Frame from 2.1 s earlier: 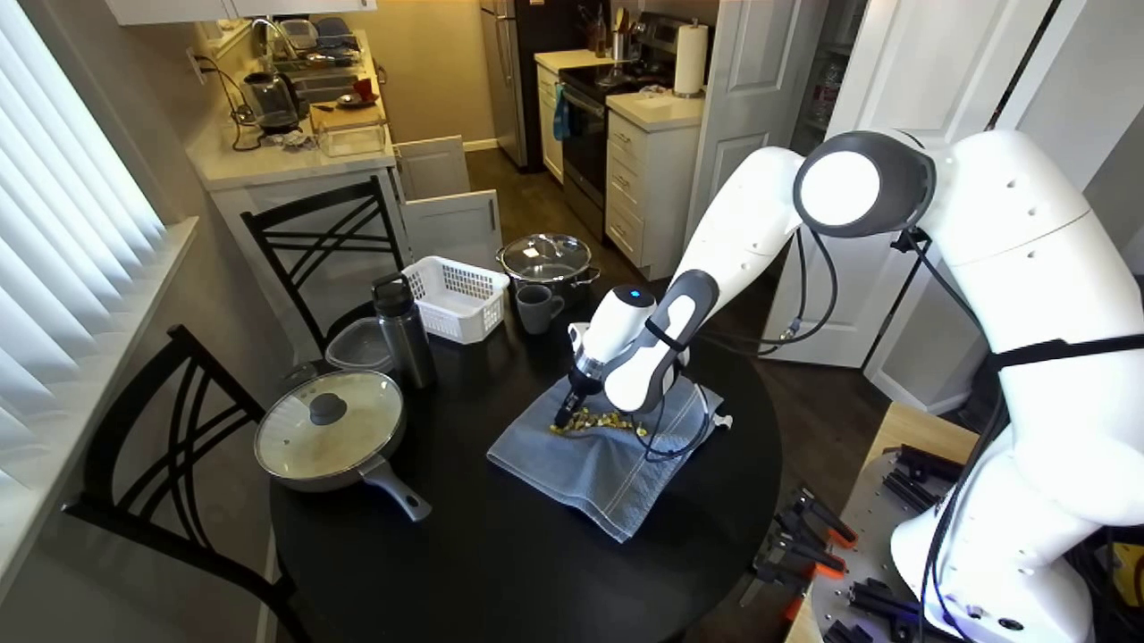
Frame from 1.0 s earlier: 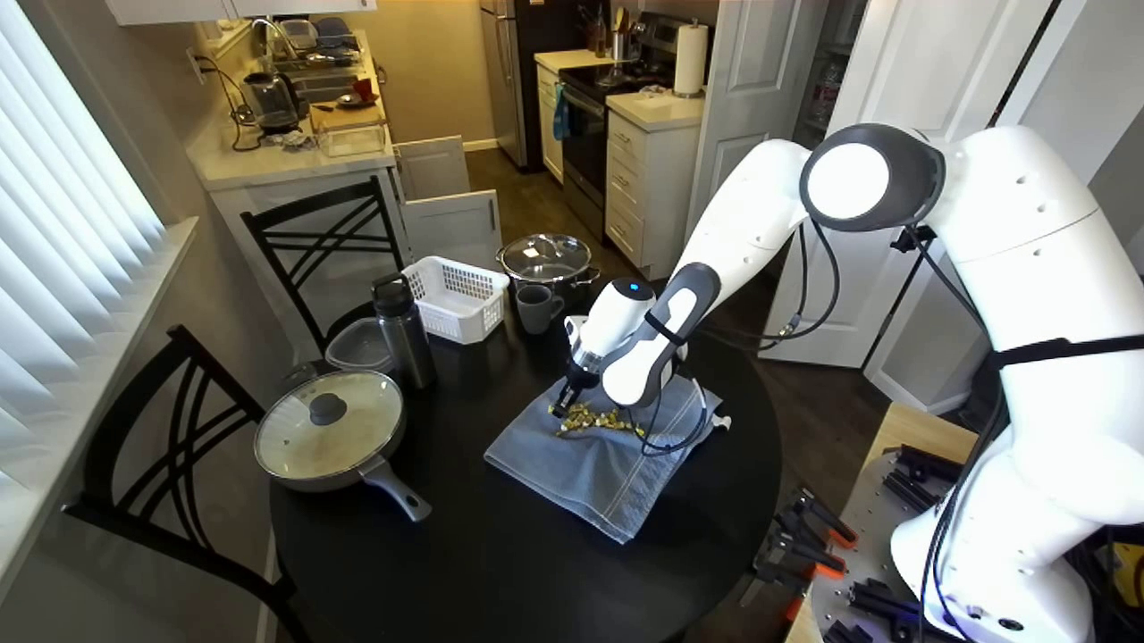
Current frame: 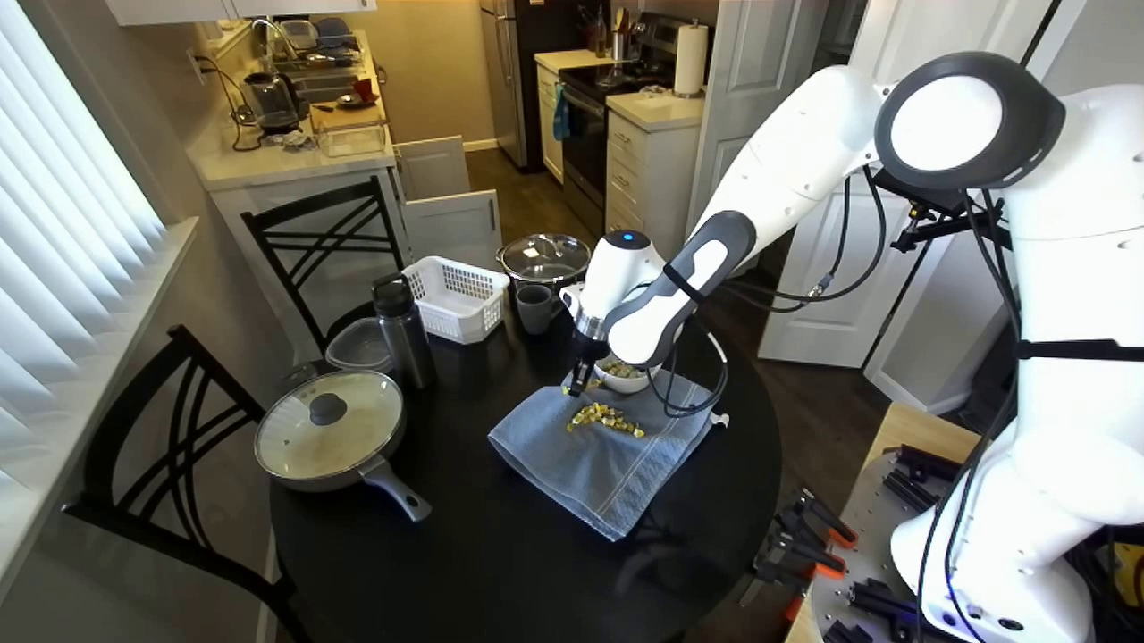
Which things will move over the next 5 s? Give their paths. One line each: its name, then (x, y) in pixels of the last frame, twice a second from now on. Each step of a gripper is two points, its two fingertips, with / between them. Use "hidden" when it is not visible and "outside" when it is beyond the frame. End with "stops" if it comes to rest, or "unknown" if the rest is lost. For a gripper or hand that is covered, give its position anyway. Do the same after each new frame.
gold-wrapped candy: (581, 388) (570, 425) (570, 425) (570, 425) (570, 425) (570, 425) (574, 429) (567, 416) (560, 403) (565, 386) (591, 358)
gripper: (576, 388)/(575, 394) (578, 397)/(576, 402) (580, 402)/(579, 403) (583, 408)/(579, 424) (575, 402)/(570, 432) (570, 411)/(566, 441) (568, 421)/(566, 435) (565, 426)/(564, 428) (556, 409)/(556, 409) (547, 385)/(547, 386) (576, 347)/(576, 348)

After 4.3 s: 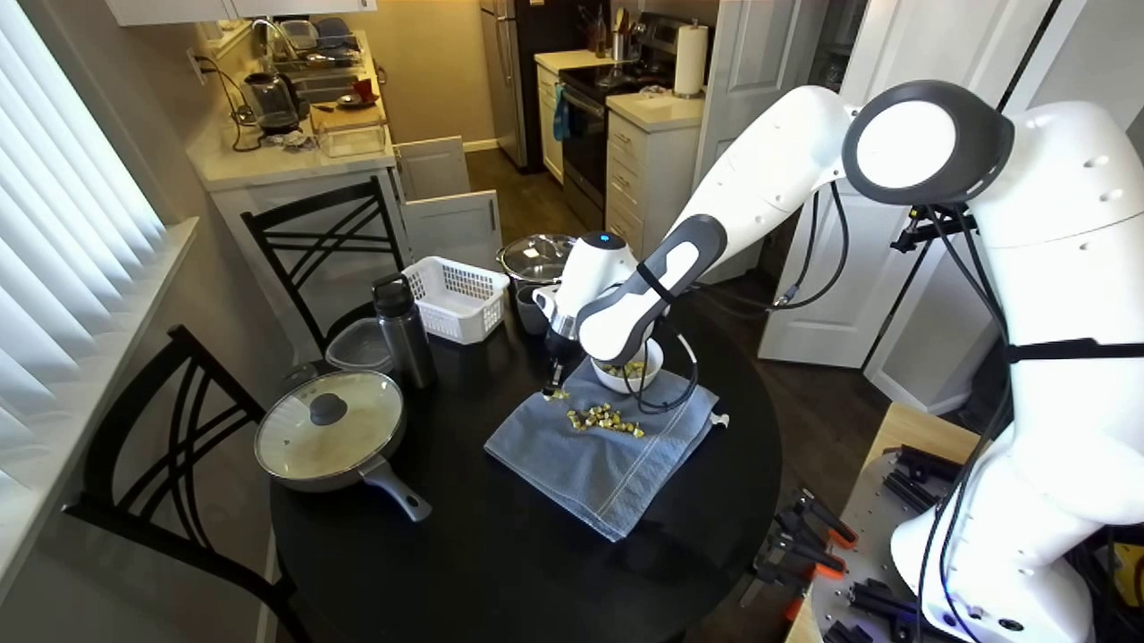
gold-wrapped candy: (556, 395) (582, 367) (608, 340) (620, 339) (622, 356) (624, 370) hidden hidden hidden hidden hidden
gripper: (548, 392)/(548, 392) (564, 363)/(564, 364) (598, 328)/(598, 329) (627, 333)/(626, 339) (614, 339)/(611, 363) (604, 377)/(603, 414) (615, 406)/(614, 441) (614, 409)/(611, 442) (612, 417)/(609, 436) (607, 425)/(606, 430) (604, 424)/(603, 433)

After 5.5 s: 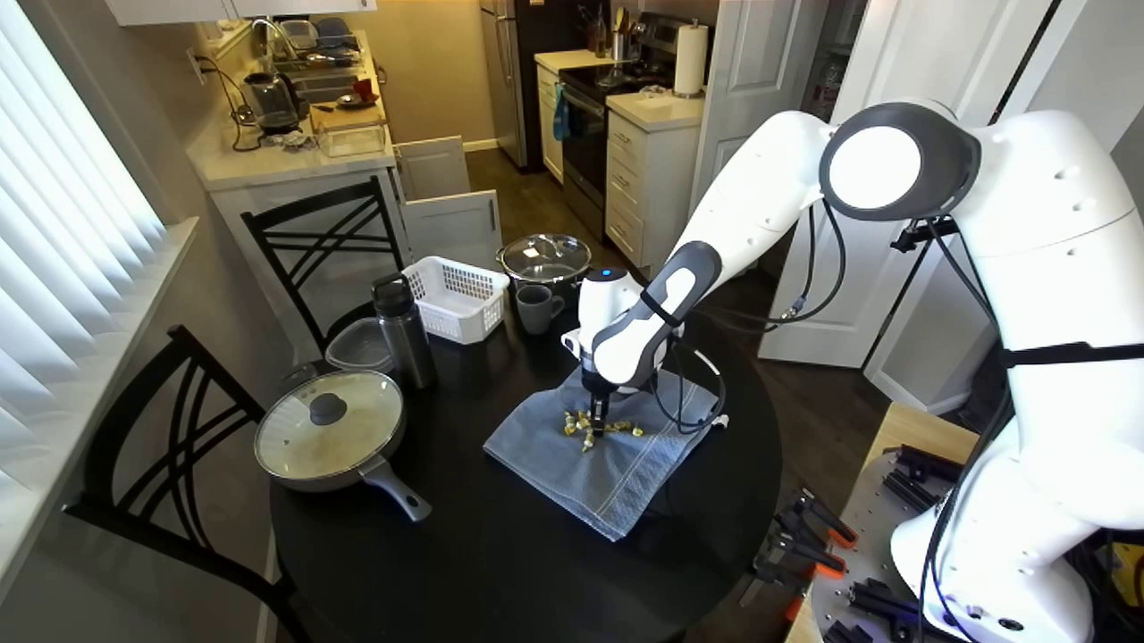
gold-wrapped candy: (595, 429) (584, 414) (594, 370) (606, 366) (618, 367) (627, 368) hidden hidden hidden hidden hidden
gripper: (600, 428)/(599, 433) (585, 414)/(584, 420) (592, 376)/(592, 382) (619, 335)/(618, 341) (620, 341)/(617, 363) (597, 374)/(592, 410) (599, 402)/(593, 435) (591, 413)/(586, 444) (588, 425)/(585, 456) (589, 437)/(588, 455) (590, 446)/(589, 449)

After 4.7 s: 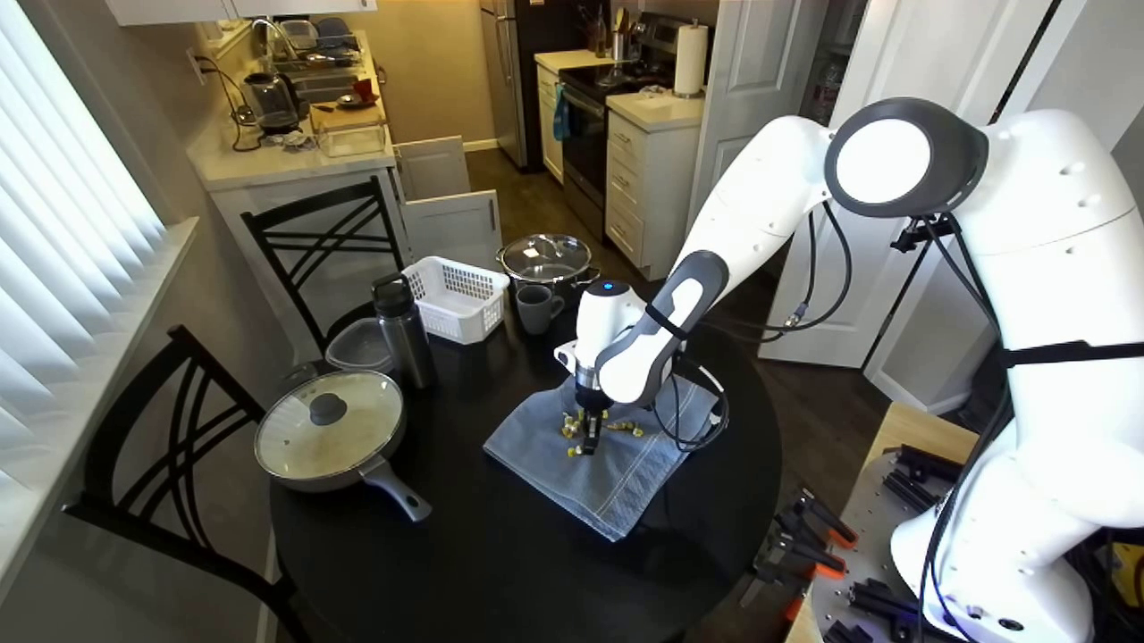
gold-wrapped candy: (579, 450) (576, 424) (573, 398) (573, 372) (610, 347) (625, 347) (618, 368) hidden hidden hidden hidden
gripper: (589, 441)/(589, 452) (589, 447)/(589, 447) (577, 429)/(577, 429) (588, 373)/(588, 373) (628, 340)/(628, 340) (640, 338)/(638, 346) (621, 357)/(616, 382) (608, 386)/(604, 419) (592, 401)/(591, 434) (579, 406)/(579, 439) (573, 413)/(575, 434)

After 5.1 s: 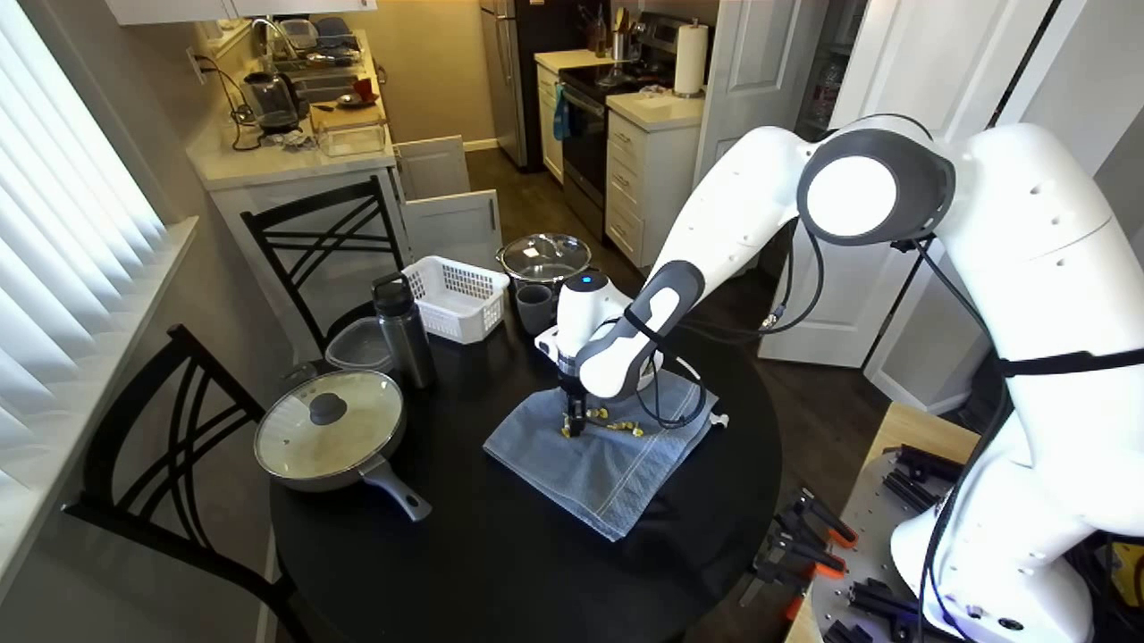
gold-wrapped candy: (568, 423) (568, 428) (581, 404) (597, 372) (610, 357) (618, 365) hidden hidden hidden hidden hidden
gripper: (574, 414)/(575, 433) (575, 427)/(575, 433) (568, 416)/(568, 421) (579, 380)/(580, 386) (613, 338)/(613, 344) (619, 327)/(617, 344) (586, 380)/(585, 417) (586, 411)/(587, 449) (592, 400)/(590, 436) (593, 398)/(591, 432) (588, 410)/(588, 427)

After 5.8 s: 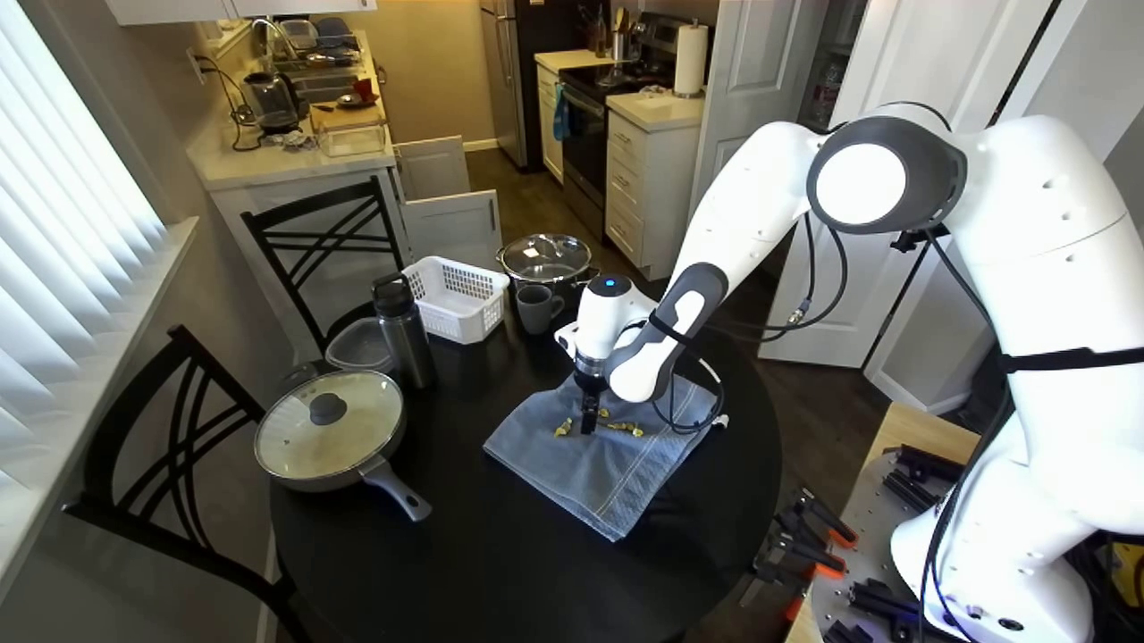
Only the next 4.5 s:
gold-wrapped candy: (594, 413) (594, 413) (592, 415) (596, 407) (607, 378) (618, 349) (627, 352) hidden hidden hidden
gripper: (588, 400)/(586, 431) (590, 397)/(588, 421) (590, 404)/(589, 412) (581, 410)/(581, 415) (579, 376)/(579, 382) (615, 334)/(614, 340) (620, 336)/(619, 356) (598, 372)/(601, 410) (587, 402)/(594, 436) (576, 398)/(583, 431)

